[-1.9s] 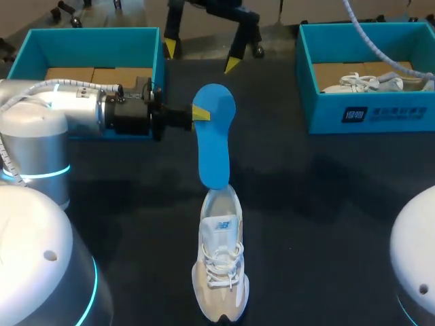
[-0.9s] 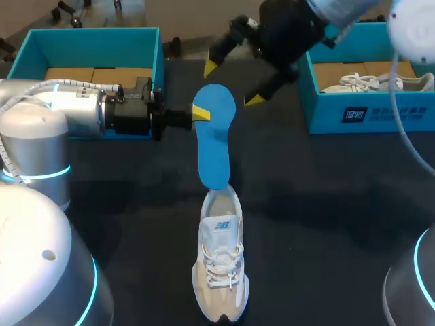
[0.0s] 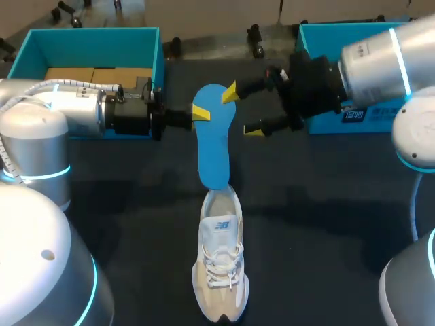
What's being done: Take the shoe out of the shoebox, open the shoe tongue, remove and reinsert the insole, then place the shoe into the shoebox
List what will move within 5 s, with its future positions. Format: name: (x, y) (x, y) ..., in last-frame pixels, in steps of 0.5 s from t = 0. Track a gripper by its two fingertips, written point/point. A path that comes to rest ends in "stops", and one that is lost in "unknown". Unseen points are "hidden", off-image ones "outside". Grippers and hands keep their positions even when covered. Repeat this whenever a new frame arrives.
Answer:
blue and black insole: (214, 134) (214, 134) (209, 118) (203, 104) (194, 96) (187, 93) (176, 99) (172, 111) (175, 118) (187, 120) (199, 117)
robot's left gripper: (209, 119)/(209, 117) (209, 119)/(209, 117) (208, 113)/(209, 112) (197, 92)/(197, 91) (189, 97)/(188, 97) (183, 99)/(182, 101) (171, 108)/(171, 111) (169, 112)/(169, 115) (168, 115)/(168, 117) (186, 115)/(187, 116) (188, 116)/(188, 118)
robot's right gripper: (223, 101)/(243, 129) (235, 103)/(245, 132) stops

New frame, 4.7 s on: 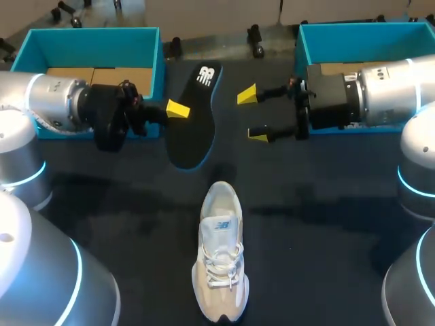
blue and black insole: (194, 118) (203, 116) (210, 113) (214, 113) (214, 113) (214, 113) (214, 113) (214, 113) (216, 113) (221, 113) (226, 114)
robot's left gripper: (188, 115)/(188, 117) (195, 113)/(195, 115) (204, 109)/(205, 111) (207, 109)/(208, 110) (208, 109)/(208, 111) (208, 109)/(208, 110) (208, 108)/(208, 110) (208, 108)/(208, 110) (206, 109)/(206, 119) (179, 108)/(170, 136) (183, 119)/(168, 147)
robot's right gripper: (238, 102)/(248, 132) (232, 108)/(244, 133) (221, 111)/(231, 132) (216, 117)/(223, 131) (213, 118)/(218, 129) (212, 118)/(216, 126) (212, 121)/(215, 127) (213, 121)/(214, 123) (215, 122)/(215, 123) (222, 129)/(223, 129) (226, 126)/(226, 126)

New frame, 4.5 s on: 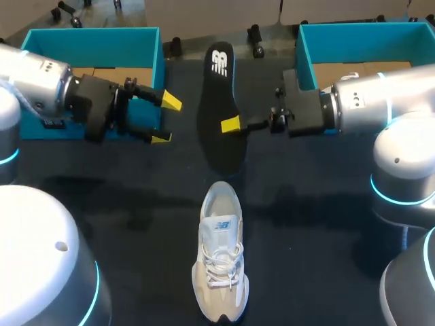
blue and black insole: (221, 113) (226, 114) (229, 116) (230, 120) (231, 121) (233, 123) (230, 133) (229, 138) (228, 143) (227, 150) (228, 159)
robot's left gripper: (179, 108)/(170, 136) (183, 119)/(168, 147) (183, 135)/(158, 165) (184, 136)/(158, 166) (176, 152)/(156, 186) (176, 156)/(159, 191) (179, 172)/(166, 205) (185, 176)/(172, 208) (185, 187)/(173, 219) (186, 193)/(173, 224) (186, 193)/(173, 224)
robot's right gripper: (222, 129)/(223, 129) (226, 126)/(226, 126) (228, 140)/(229, 140) (231, 139)/(232, 139) (232, 145)/(232, 145) (234, 145)/(234, 144) (229, 157)/(229, 157) (228, 158)/(228, 158) (227, 166)/(227, 166) (228, 174)/(228, 173) (228, 182)/(228, 181)

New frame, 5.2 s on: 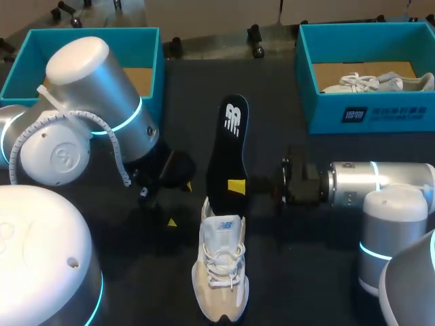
blue and black insole: (228, 162) (228, 162) (224, 155) (222, 151) (222, 152) (220, 159) (220, 166) (221, 172) (222, 178) (223, 185) (220, 190)
robot's right gripper: (228, 185)/(228, 184) (227, 185)/(227, 185) (224, 177)/(224, 176) (223, 174)/(223, 173) (222, 173)/(222, 172) (218, 182)/(218, 181) (218, 185)/(218, 185) (219, 192)/(220, 192) (220, 199)/(221, 199) (221, 206)/(221, 206) (217, 213)/(217, 212)

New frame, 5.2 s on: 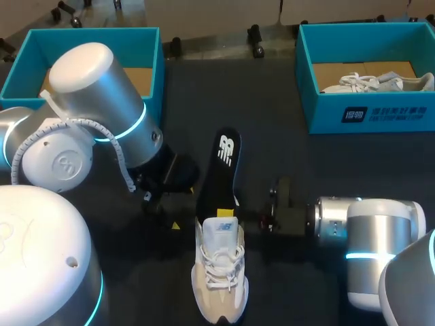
blue and black insole: (220, 192) (221, 191) (221, 190) (221, 190) (223, 191) (222, 197) (220, 207) (220, 211) (221, 211) (222, 212) (221, 217)
robot's right gripper: (217, 215)/(217, 215) (217, 215)/(217, 214) (214, 212)/(216, 210) (210, 201)/(212, 198) (211, 190)/(212, 189) (212, 198)/(212, 198) (210, 211)/(210, 211) (208, 212)/(210, 210) (208, 201)/(211, 198) (214, 198)/(214, 197) (210, 212)/(210, 212)

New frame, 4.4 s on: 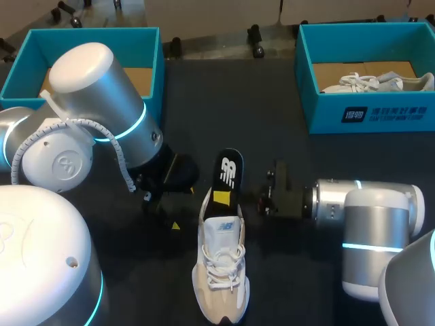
blue and black insole: (222, 211) (221, 216) (220, 221) (220, 225) (221, 229) (220, 237) (220, 243) (220, 243) (220, 247) (220, 253) (220, 253)
robot's right gripper: (214, 197)/(214, 196) (210, 209)/(211, 208) (209, 215)/(209, 214) (207, 203)/(209, 201) (212, 198)/(213, 197) (209, 211)/(209, 210) (206, 214)/(207, 212) (210, 203)/(213, 200) (212, 206)/(212, 205) (209, 215)/(210, 214) (211, 207)/(214, 204)

